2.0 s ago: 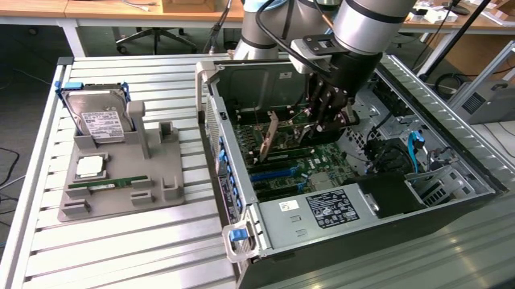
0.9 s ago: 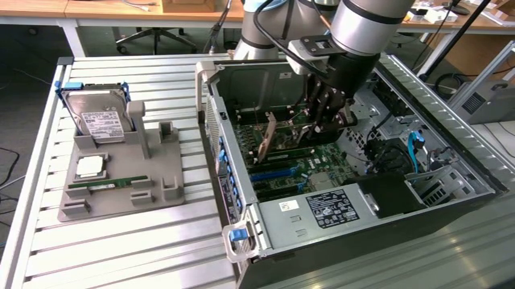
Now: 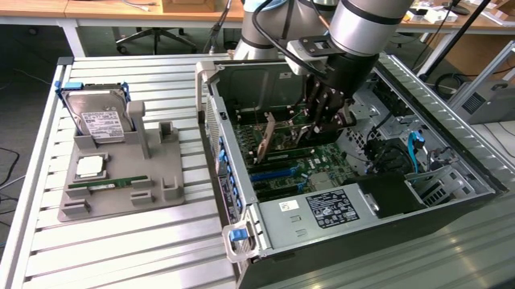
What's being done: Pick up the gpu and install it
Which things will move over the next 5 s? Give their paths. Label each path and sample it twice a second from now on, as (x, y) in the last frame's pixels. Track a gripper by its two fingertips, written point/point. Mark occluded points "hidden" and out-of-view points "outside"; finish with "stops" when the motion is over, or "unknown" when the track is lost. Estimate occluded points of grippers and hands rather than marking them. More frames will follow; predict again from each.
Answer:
graphics card with metal bracket: (302, 136) (301, 137) (300, 138) (299, 139) (298, 140) (298, 141) (296, 143) (295, 144) (294, 146) stops
gripper: (308, 126)/(312, 133) (307, 126)/(311, 134) (306, 127)/(310, 135) (305, 129)/(309, 136) (305, 130)/(309, 137) (304, 131)/(308, 138) (304, 132)/(307, 139) (303, 134)/(306, 141) (301, 135)/(305, 142) (300, 137)/(304, 144) (298, 138)/(301, 145)

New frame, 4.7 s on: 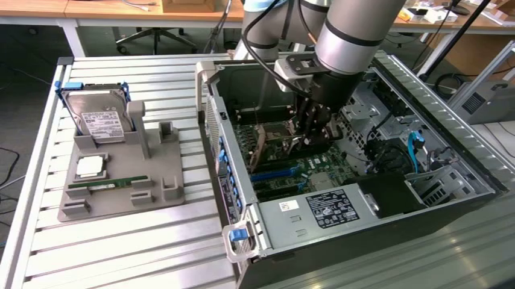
graphics card with metal bracket: (292, 148) (290, 149) (288, 150) (286, 151) (285, 151) (284, 152) (283, 153) (281, 155) (279, 158) (276, 161) (274, 164)
gripper: (299, 137)/(303, 144) (297, 139)/(300, 146) (295, 139)/(299, 147) (294, 140)/(297, 147) (293, 141)/(297, 148) (292, 141)/(296, 149) (291, 142)/(295, 149) (288, 143)/(292, 151) (286, 146)/(289, 153) (282, 149)/(285, 157) (279, 153)/(282, 160)

